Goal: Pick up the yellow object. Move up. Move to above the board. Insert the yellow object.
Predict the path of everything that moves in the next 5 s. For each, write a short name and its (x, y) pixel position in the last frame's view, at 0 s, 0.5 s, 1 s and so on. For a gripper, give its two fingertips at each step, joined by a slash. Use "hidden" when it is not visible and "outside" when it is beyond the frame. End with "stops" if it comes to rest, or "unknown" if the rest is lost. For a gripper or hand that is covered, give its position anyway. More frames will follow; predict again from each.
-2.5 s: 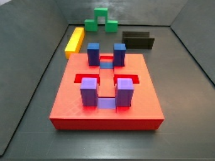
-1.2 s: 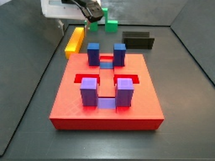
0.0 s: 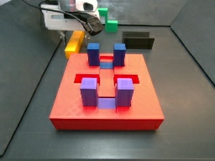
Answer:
yellow rectangular bar: (75, 42) (75, 42) (75, 42) (75, 42) (74, 43) (73, 43) (73, 43) (71, 36) (66, 7) hidden hidden
gripper: (85, 45)/(66, 44) (85, 44)/(65, 44) (84, 45)/(65, 44) (85, 44)/(65, 43) (78, 44)/(69, 44) (78, 45)/(69, 45) (78, 45)/(69, 44) (77, 39)/(68, 38) (73, 11)/(62, 11) outside outside

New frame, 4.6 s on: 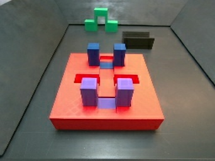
yellow rectangular bar: hidden hidden hidden hidden (120, 1) (119, 20) (124, 31) (121, 45) (113, 48) (109, 52) (108, 58)
gripper: outside outside outside outside outside (127, 23)/(108, 23) (131, 32)/(113, 32) (127, 46)/(110, 46) (120, 50)/(103, 49) (116, 52)/(99, 51) (113, 62)/(98, 61)

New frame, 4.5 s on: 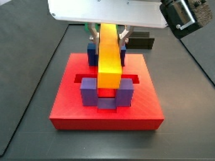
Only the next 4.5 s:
yellow rectangular bar: (109, 52) (108, 58) (107, 64) (107, 69) (107, 75) (107, 80) (107, 79) (107, 79) (108, 81) (108, 82)
gripper: (116, 52)/(99, 51) (113, 62)/(98, 61) (113, 64)/(98, 63) (116, 70)/(101, 69) (115, 77)/(100, 76) (113, 80)/(99, 79) (113, 79)/(99, 78) (114, 79)/(100, 78) stops

